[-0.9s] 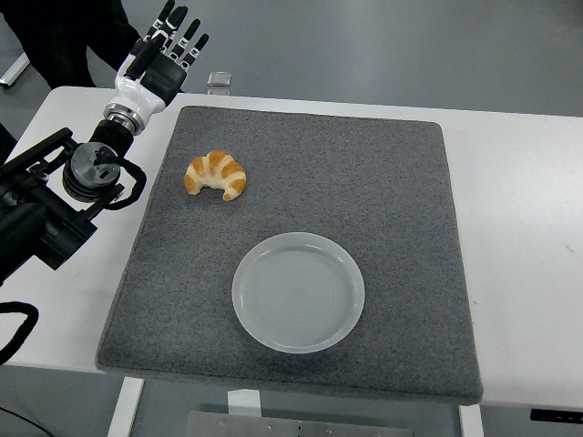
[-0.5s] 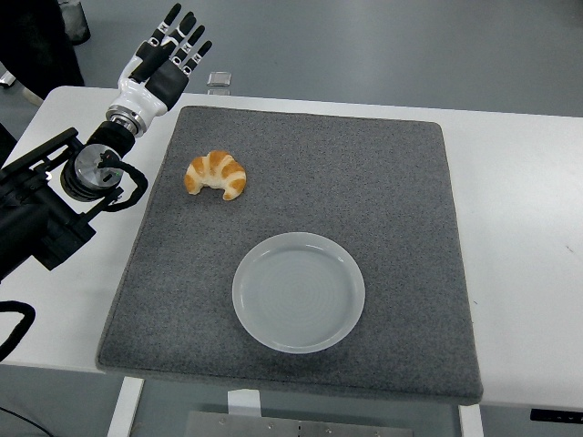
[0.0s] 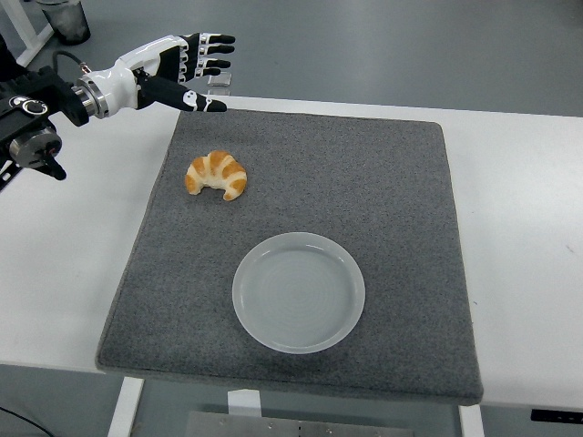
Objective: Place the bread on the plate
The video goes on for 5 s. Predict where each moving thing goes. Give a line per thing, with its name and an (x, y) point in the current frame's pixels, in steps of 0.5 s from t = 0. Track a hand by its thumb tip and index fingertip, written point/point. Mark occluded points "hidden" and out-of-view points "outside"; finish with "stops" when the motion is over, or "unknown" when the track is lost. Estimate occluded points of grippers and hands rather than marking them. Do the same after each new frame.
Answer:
croissant: (216, 174) (216, 174) (216, 174) (216, 174) (216, 175) (214, 169) (216, 100) (257, 79) (325, 136) (305, 249) (292, 281)
black and white robot hand: (224, 107)/(233, 39) (187, 168)/(219, 108) (201, 186)/(235, 133) (217, 194)/(247, 152) (223, 193)/(245, 168) (222, 186)/(242, 161) (224, 118)/(247, 93) (262, 101)/(295, 78) (322, 158)/(369, 143) (299, 265)/(343, 263) (286, 295)/(325, 295)

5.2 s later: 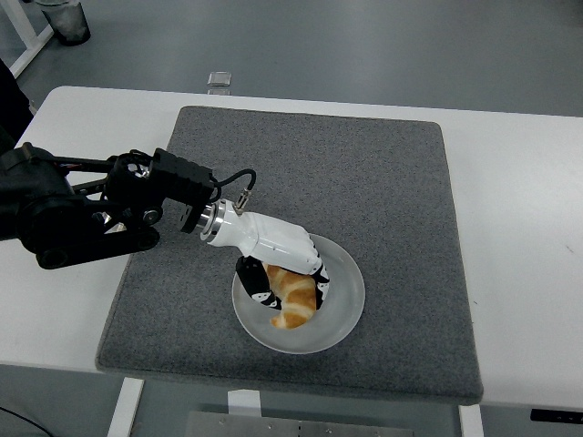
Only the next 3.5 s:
black and white robot hand: (281, 307)/(318, 307) (279, 309)/(315, 309) (277, 309)/(329, 300) (299, 276)/(377, 237) (320, 155)/(370, 98) (267, 38)/(267, 4) (178, 8)/(163, 1) (169, 25)/(152, 23)

